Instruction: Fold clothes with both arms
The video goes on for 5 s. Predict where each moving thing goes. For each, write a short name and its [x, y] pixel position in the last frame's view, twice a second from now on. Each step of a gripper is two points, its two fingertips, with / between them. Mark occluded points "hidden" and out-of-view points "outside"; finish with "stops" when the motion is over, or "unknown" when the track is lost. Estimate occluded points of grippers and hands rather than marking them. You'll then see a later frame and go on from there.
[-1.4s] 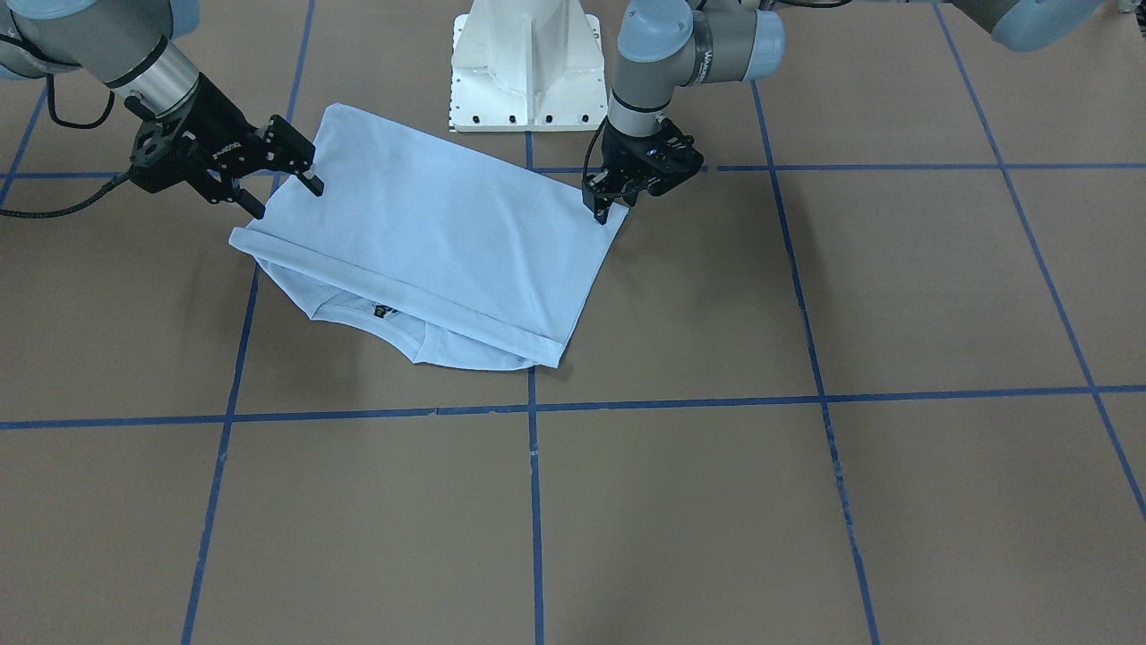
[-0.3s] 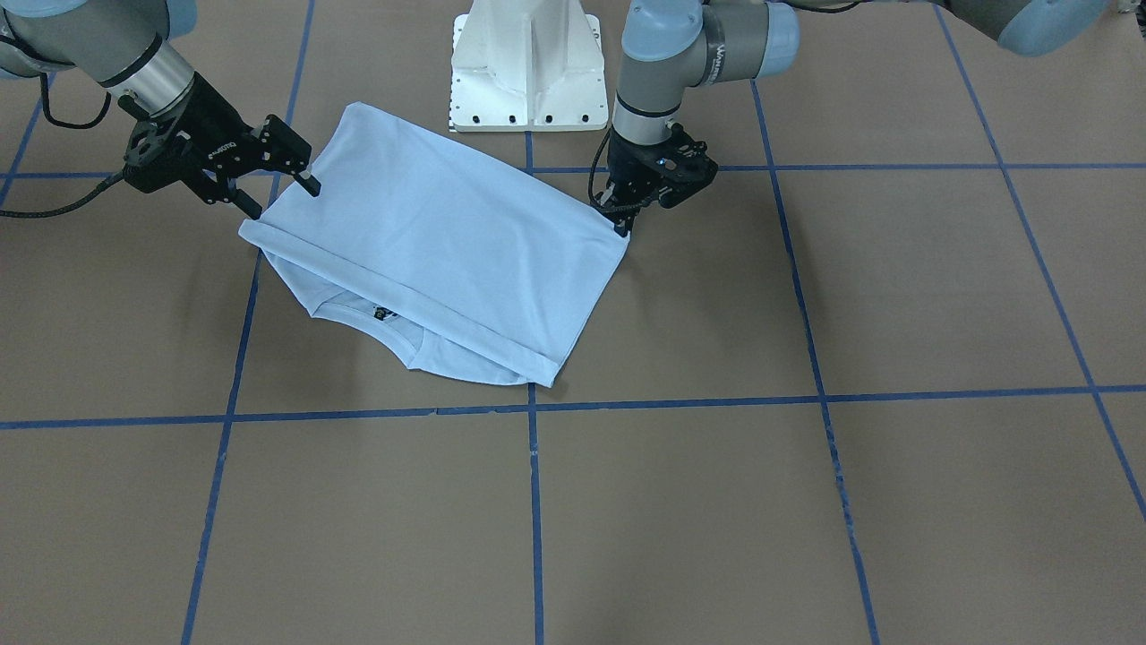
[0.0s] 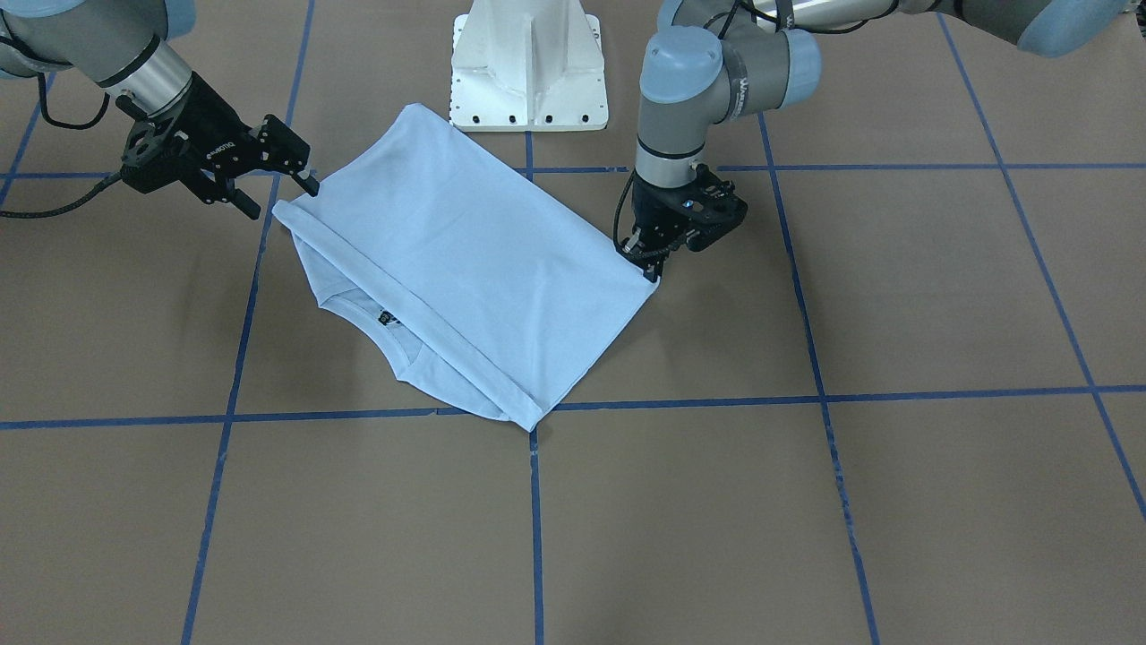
light blue T-shirt: [464, 267] [490, 314] [516, 360] [525, 378] stops
robot's left gripper: [652, 282]/[651, 282] [666, 415]/[664, 416] [667, 504]/[666, 504] [642, 535]/[640, 536] [675, 545]/[626, 555] [720, 485]/[653, 494] [752, 376]/[683, 379] [737, 340]/[669, 341] [726, 336]/[660, 336] [718, 332]/[652, 332] [707, 326]/[643, 326]
robot's right gripper: [316, 194]/[262, 216] [310, 199]/[255, 219] [308, 201]/[254, 222] [308, 201]/[253, 222] [314, 203]/[259, 224] [349, 216]/[291, 232] [460, 208]/[399, 222] [483, 212]/[427, 226] [472, 219]/[418, 233] [462, 227]/[408, 241] [454, 232]/[399, 247]

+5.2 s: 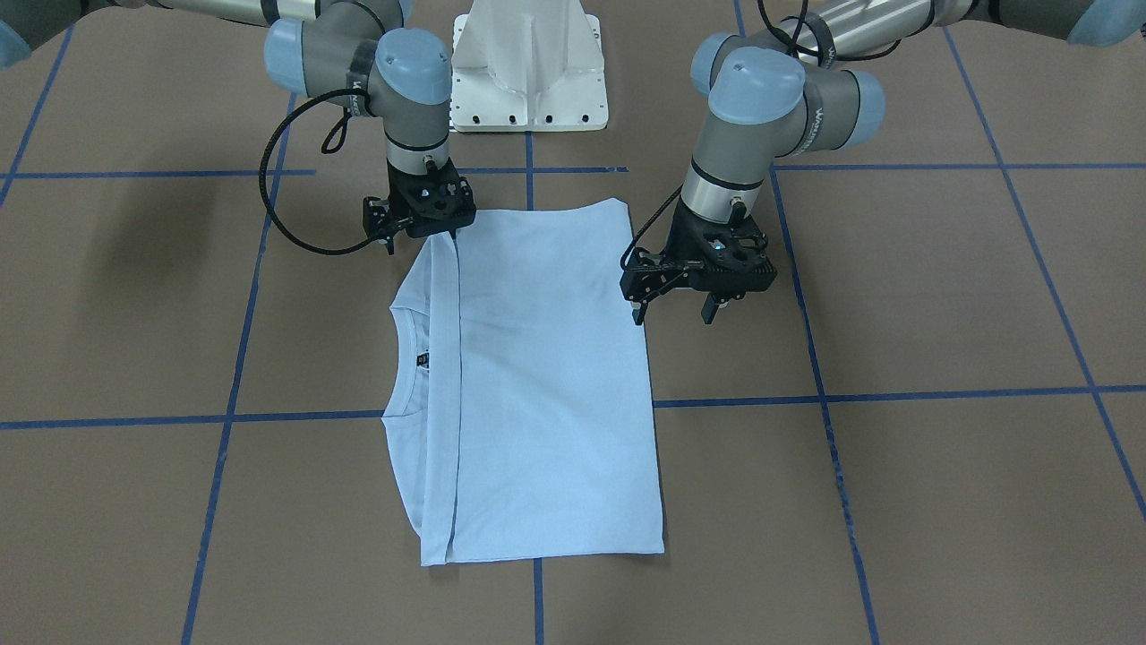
robot's left gripper: [702, 323]/[638, 323] [690, 316]/[627, 316] [690, 316]/[627, 316] [689, 317]/[626, 316] [688, 317]/[625, 316] [698, 324]/[633, 323] [693, 293]/[631, 292] [650, 225]/[602, 239] [622, 198]/[578, 217] [605, 190]/[566, 206] [595, 196]/[572, 206]
robot's right gripper: [448, 236]/[393, 250] [409, 250]/[352, 262] [387, 252]/[328, 265] [373, 260]/[312, 272] [373, 272]/[309, 285] [419, 298]/[353, 313] [440, 295]/[375, 312] [435, 249]/[369, 269] [433, 242]/[367, 262] stops

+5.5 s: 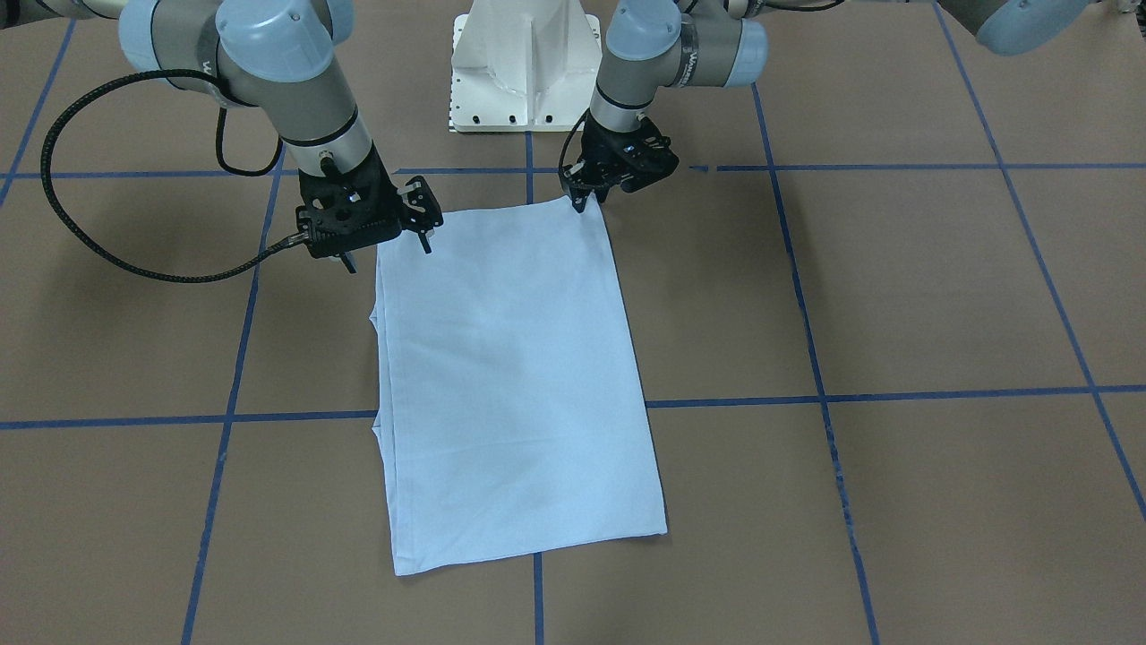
robot's left gripper: [597, 202]/[576, 210] [596, 201]/[575, 210] [589, 202]/[573, 209] [586, 205]/[585, 205] [592, 192]/[591, 193] stops
robot's right gripper: [425, 250]/[357, 268] [424, 250]/[356, 269] [422, 251]/[354, 269] [420, 252]/[353, 268] [443, 233]/[378, 238] [454, 215]/[397, 205] [445, 213]/[394, 198] [446, 215]/[397, 200] [444, 221]/[395, 206] stops

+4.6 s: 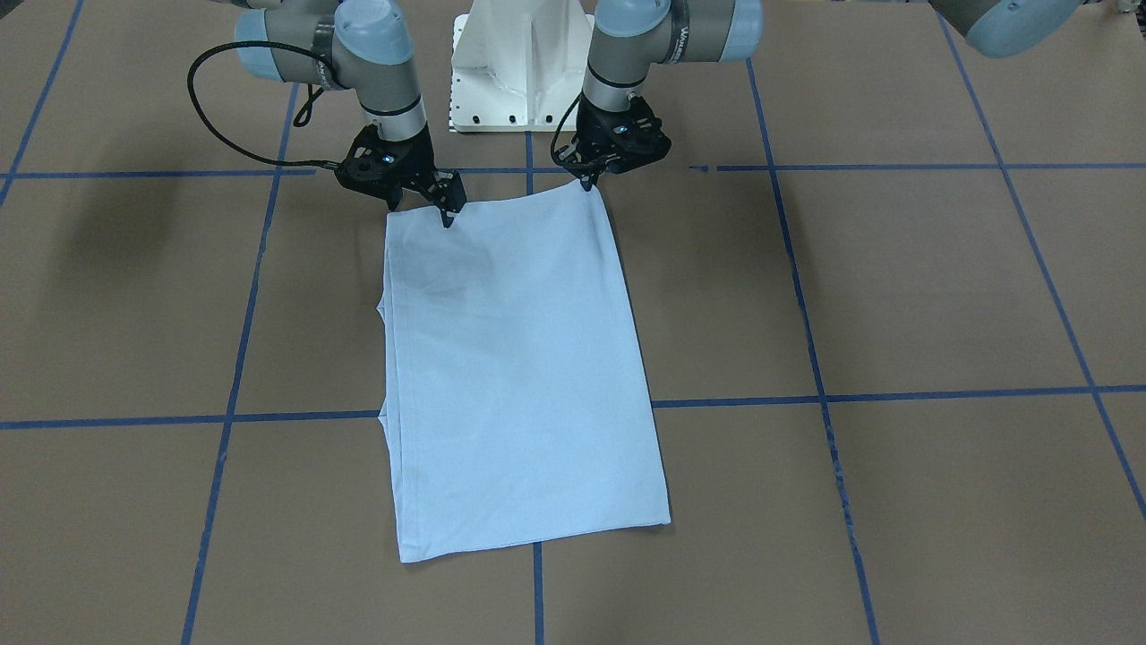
light blue T-shirt: [516, 373] [516, 373] [516, 373] [516, 373] [516, 372] [518, 361] [523, 334] [528, 306] [531, 276] [534, 284] [538, 312]
robot's left gripper: [586, 189]/[586, 189] [586, 188]/[585, 189] [586, 188]/[585, 189] [586, 188]/[585, 189] [586, 189]/[586, 189] [587, 189]/[586, 189] [588, 185]/[588, 185] [590, 119]/[589, 119] [598, 89]/[597, 89] [613, 131]/[612, 131] [620, 200]/[619, 200]
robot's right gripper: [446, 224]/[397, 209] [452, 227]/[402, 211] [450, 228]/[402, 213] [447, 228]/[405, 215] [441, 226]/[419, 220] [436, 225]/[432, 224] [444, 216]/[440, 215] [450, 161]/[446, 160] [465, 113]/[462, 113] [472, 182]/[469, 182] [477, 251]/[473, 250]

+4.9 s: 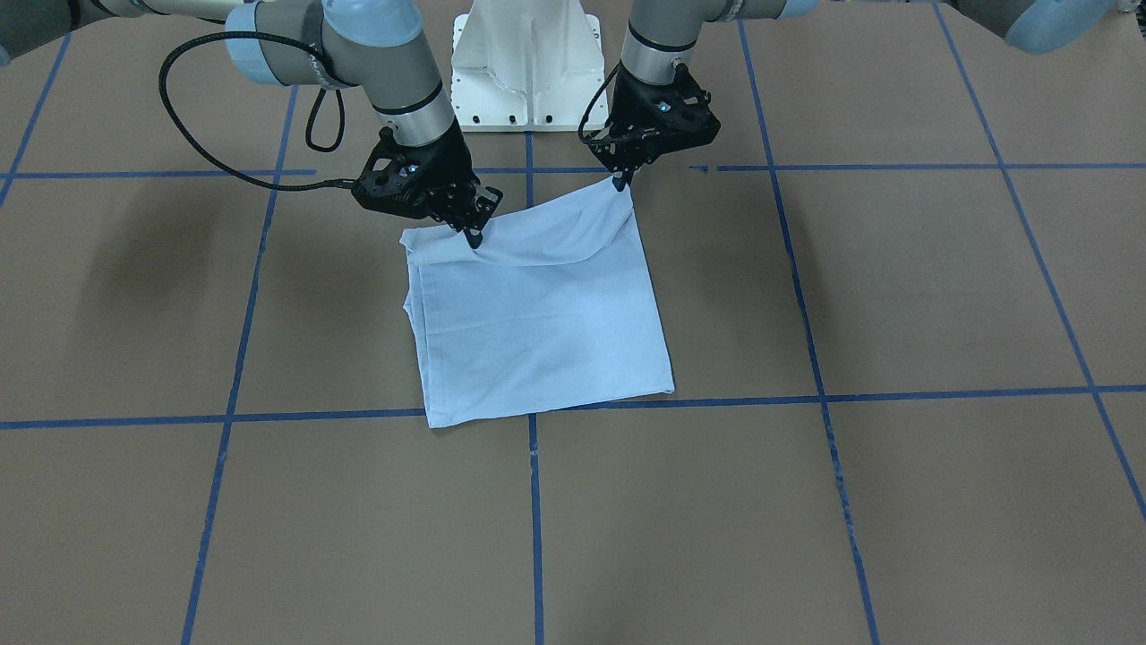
robot's left gripper: [620, 190]/[619, 190] [636, 254]/[635, 254] [658, 364]/[649, 367] [721, 401]/[670, 421] [751, 399]/[692, 418] stops
robot's right gripper: [475, 244]/[472, 243] [485, 296]/[481, 295] [494, 386]/[476, 380] [487, 421]/[430, 400] [493, 398]/[429, 385] [485, 356]/[419, 354] [468, 353]/[403, 358] [453, 367]/[387, 374] [429, 389]/[361, 396] [450, 386]/[381, 395] [478, 362]/[413, 373]

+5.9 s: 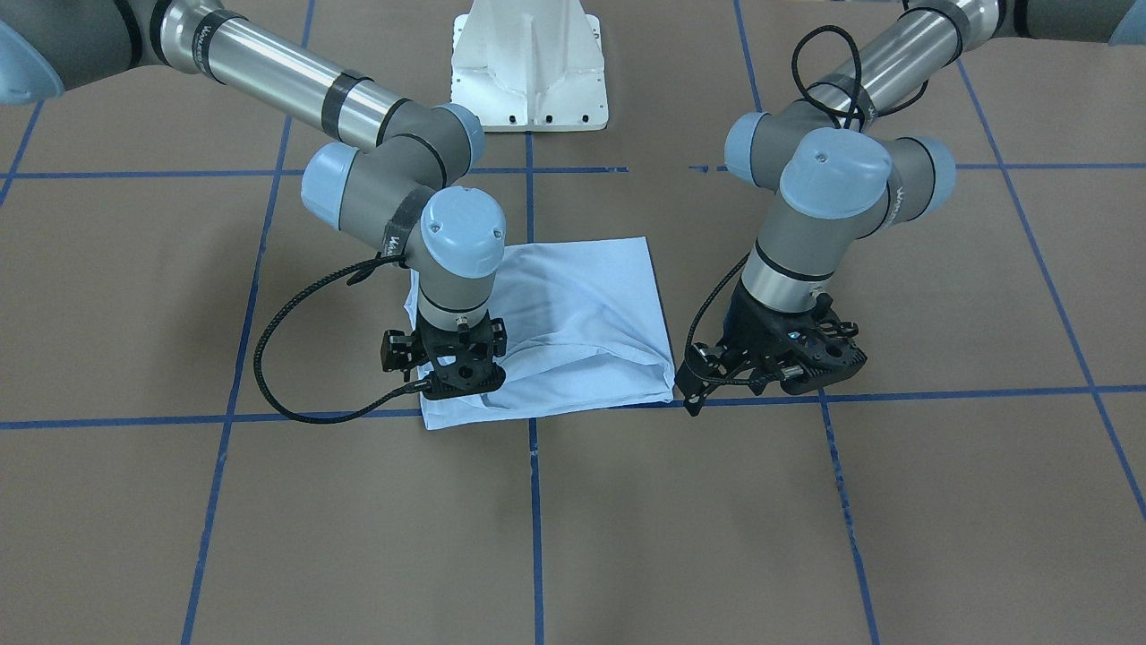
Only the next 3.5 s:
robot's left gripper: [750, 393]/[691, 411] [748, 393]/[690, 411] [764, 393]/[703, 408] [975, 413]/[903, 415] outside outside outside outside
robot's right gripper: [474, 365]/[410, 374] [441, 396]/[374, 405] [381, 439]/[303, 451] [195, 449]/[99, 473] outside outside outside outside

